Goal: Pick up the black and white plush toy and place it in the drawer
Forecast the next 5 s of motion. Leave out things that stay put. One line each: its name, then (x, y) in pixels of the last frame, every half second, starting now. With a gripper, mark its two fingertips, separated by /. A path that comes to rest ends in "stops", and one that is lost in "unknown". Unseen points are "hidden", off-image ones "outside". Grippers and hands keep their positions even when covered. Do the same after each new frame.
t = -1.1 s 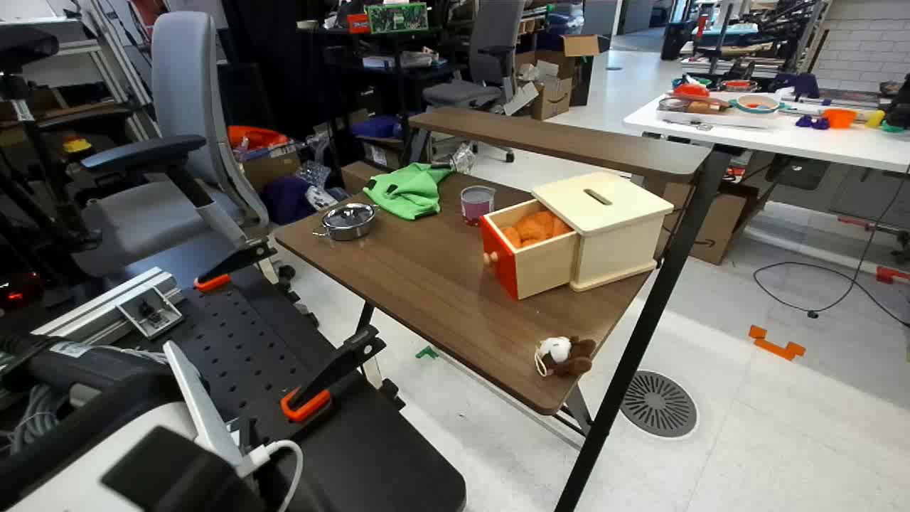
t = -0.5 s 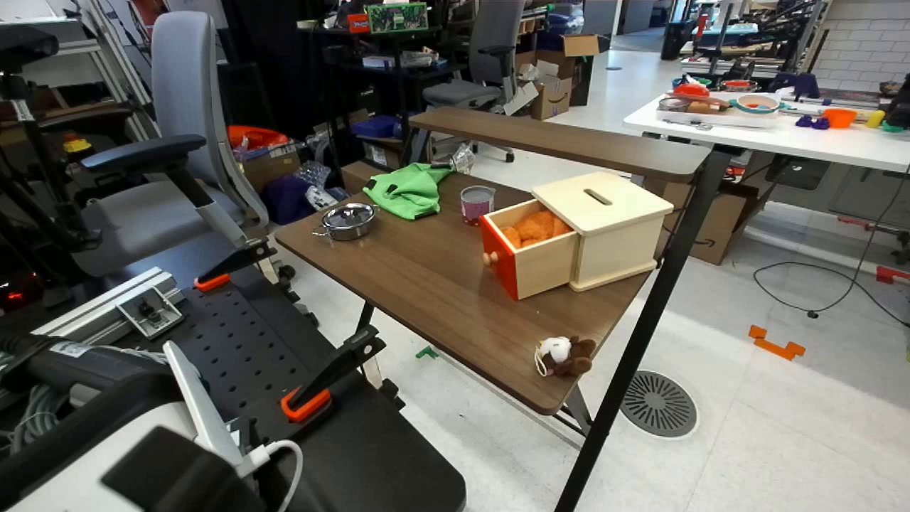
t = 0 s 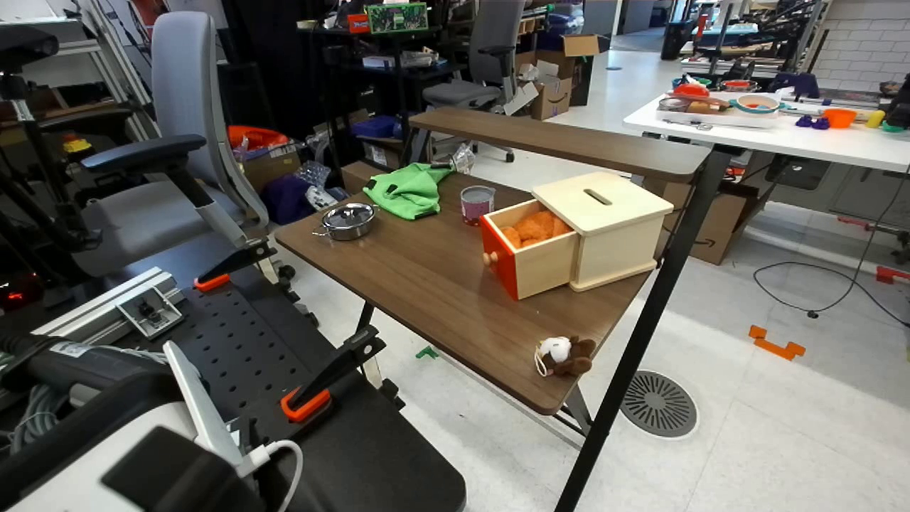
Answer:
gripper: outside outside outside outside (391, 89)/(334, 68) (488, 182)/(436, 145) (575, 265)/(518, 219) (614, 360)/(558, 303) (619, 409)/(566, 350) (608, 400)/(560, 346) (604, 384)/(560, 334)

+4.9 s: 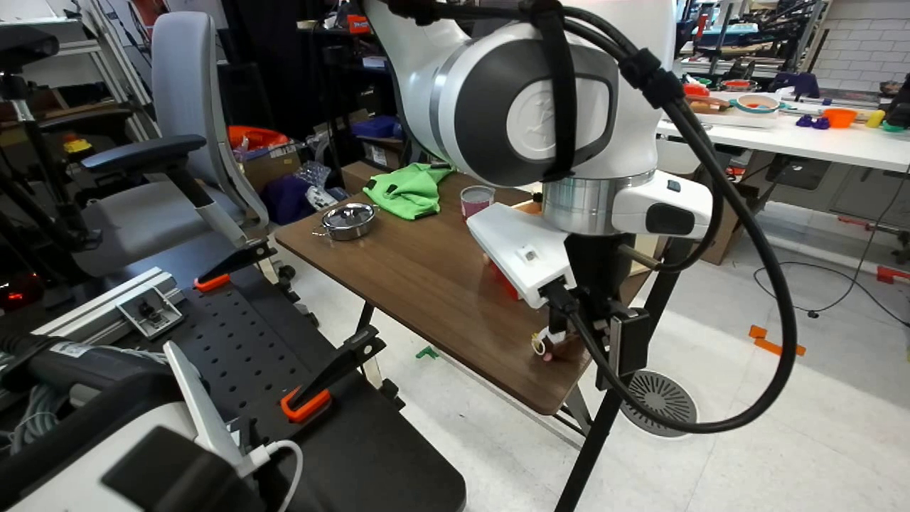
brown and white plush toy: (564, 344) (568, 339) (573, 343) (574, 344) (575, 347) (575, 343) (553, 291) (528, 235) (503, 181) (519, 193) (532, 221)
gripper: (604, 386)/(558, 335) (600, 378)/(565, 338) (592, 369)/(581, 356) (597, 370)/(587, 359) (598, 371)/(587, 359) (595, 364)/(592, 361) (578, 315)/(575, 312) (532, 225)/(529, 222) (513, 186)/(511, 185) (535, 202)/(533, 199) (556, 223)/(553, 219)

